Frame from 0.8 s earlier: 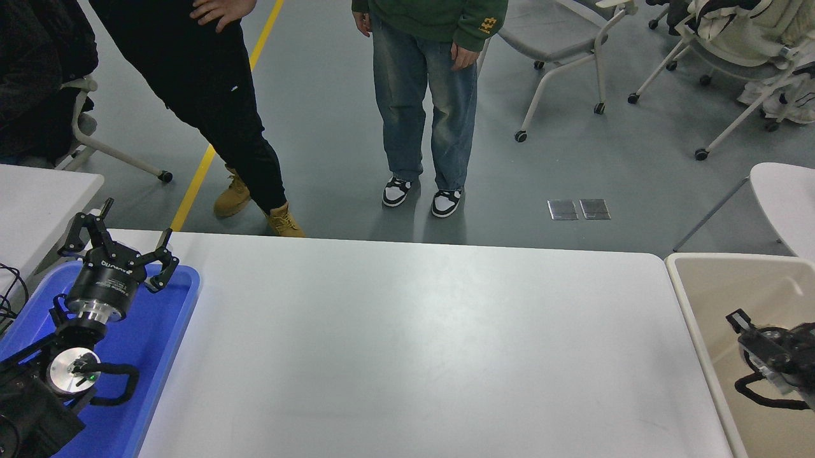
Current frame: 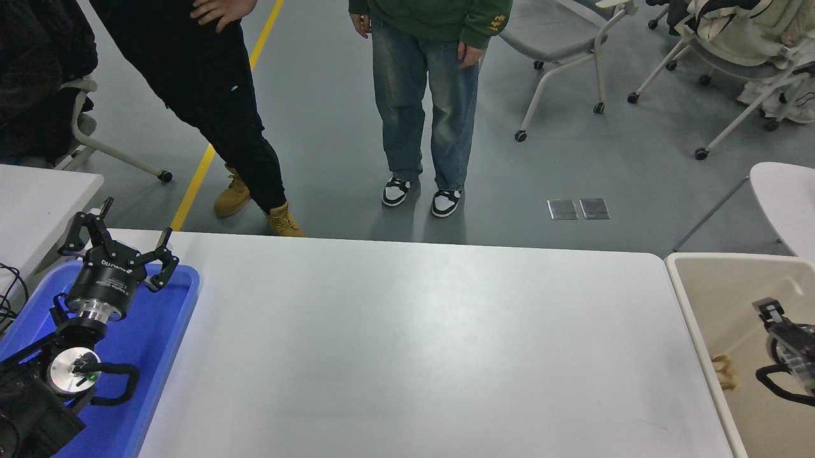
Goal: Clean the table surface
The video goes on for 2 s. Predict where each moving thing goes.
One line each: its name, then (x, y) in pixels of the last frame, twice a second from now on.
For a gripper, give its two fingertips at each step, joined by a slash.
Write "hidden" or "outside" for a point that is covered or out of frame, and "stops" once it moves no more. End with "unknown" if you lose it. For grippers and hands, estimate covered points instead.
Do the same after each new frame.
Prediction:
robot's right gripper: (777, 314)/(806, 363) (753, 266)/(758, 317) (649, 192)/(627, 238) (572, 189)/(538, 227) (561, 200)/(525, 234)

